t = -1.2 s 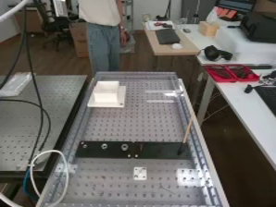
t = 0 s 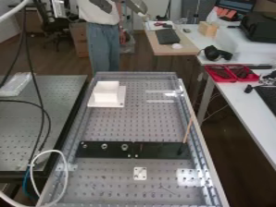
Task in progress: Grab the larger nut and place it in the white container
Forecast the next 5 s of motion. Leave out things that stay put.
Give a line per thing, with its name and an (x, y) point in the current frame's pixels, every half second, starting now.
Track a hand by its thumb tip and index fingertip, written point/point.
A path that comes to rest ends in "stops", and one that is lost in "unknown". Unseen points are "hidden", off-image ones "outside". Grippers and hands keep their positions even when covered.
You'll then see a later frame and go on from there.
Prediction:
five-fingered robot hand: outside (126, 9)/(156, 3) (121, 30)/(150, 25) (114, 65)/(140, 63) (106, 101)/(130, 101) (103, 120)/(120, 120) (101, 135)/(110, 134) (102, 140)/(110, 139) (103, 143)/(110, 141) (102, 145)/(109, 144) (102, 146)/(108, 145)
human hand, black glove on the left: outside outside outside outside (95, 16)/(103, 19) (95, 22)/(103, 24) (96, 28)/(102, 30) (97, 31)/(103, 33) (97, 32)/(103, 35) (97, 33)/(103, 36) (97, 34)/(103, 37)
human hand, bare on the right: (121, 41)/(123, 45) (120, 40)/(122, 44) (117, 40)/(119, 44) (112, 42)/(114, 45) (107, 43)/(109, 47) (105, 43)/(108, 47) stops

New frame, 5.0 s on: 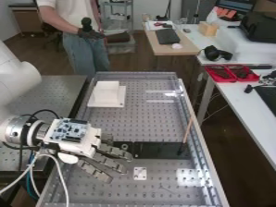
five-fingered robot hand: (102, 146)/(108, 145) (102, 146)/(108, 145) (102, 146)/(109, 145) (104, 141)/(110, 140) (106, 114)/(113, 113) (109, 88)/(116, 86) (110, 80)/(119, 77) (110, 81)/(124, 77) (111, 70)/(131, 65) (113, 47)/(139, 42) (116, 38)/(148, 34)
human hand, black glove on the left: (97, 34)/(103, 37) (98, 34)/(103, 37) (98, 34)/(103, 37) (99, 33)/(104, 35) (100, 26)/(105, 27) (101, 18)/(106, 20) (102, 19)/(108, 20) (101, 14)/(108, 14) (99, 5)/(107, 5) outside outside
human hand, bare on the right: (104, 43)/(106, 47) (104, 43)/(106, 47) (104, 43)/(106, 47) (104, 43)/(106, 47) (103, 43)/(105, 47) (102, 43)/(105, 47) (102, 43)/(104, 47) (103, 42)/(106, 46) (114, 41)/(118, 45) (142, 37)/(149, 40) (157, 36)/(165, 36)

